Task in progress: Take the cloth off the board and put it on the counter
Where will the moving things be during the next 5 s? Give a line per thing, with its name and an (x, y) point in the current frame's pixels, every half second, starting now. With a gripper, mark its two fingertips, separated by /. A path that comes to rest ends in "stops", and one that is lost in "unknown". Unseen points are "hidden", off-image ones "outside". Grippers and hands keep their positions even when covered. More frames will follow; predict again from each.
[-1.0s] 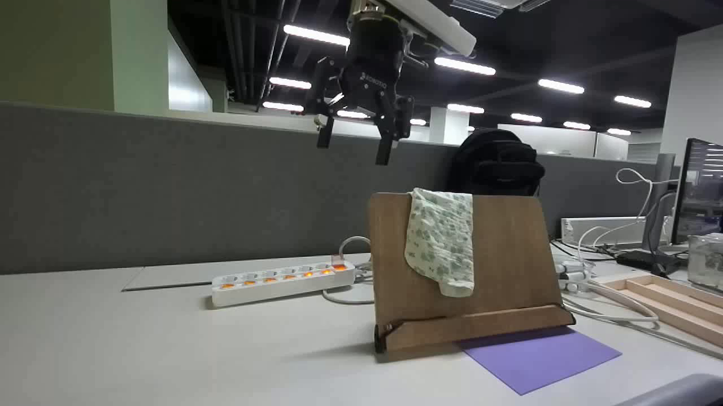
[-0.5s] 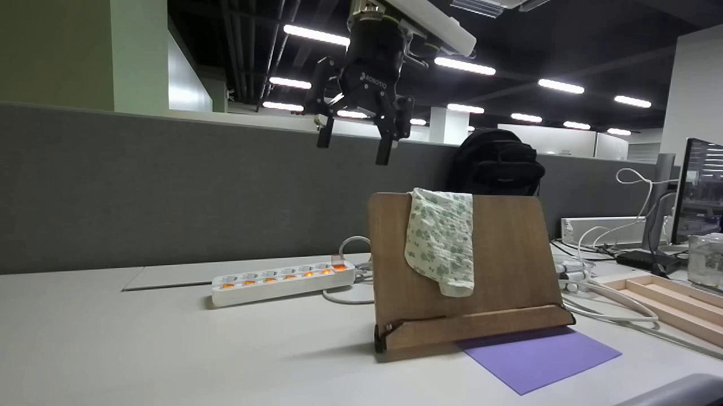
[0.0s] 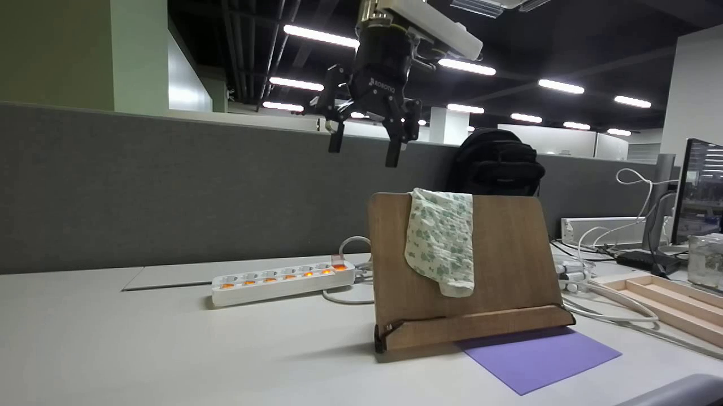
white cloth with green print: (441, 240) (441, 240) (441, 240) (441, 240) (441, 240) (434, 240) (420, 239) (375, 234) (306, 241) (275, 293) (259, 325)
gripper: (387, 166)/(336, 153) (432, 166)/(386, 162) (461, 164)/(417, 163) (470, 173)/(427, 171) (455, 186)/(413, 185) (434, 193)/(407, 192) (410, 192)/(405, 192) (370, 186)/(368, 185) (311, 192)/(309, 192) (278, 241)/(275, 241) (256, 264)/(241, 265)

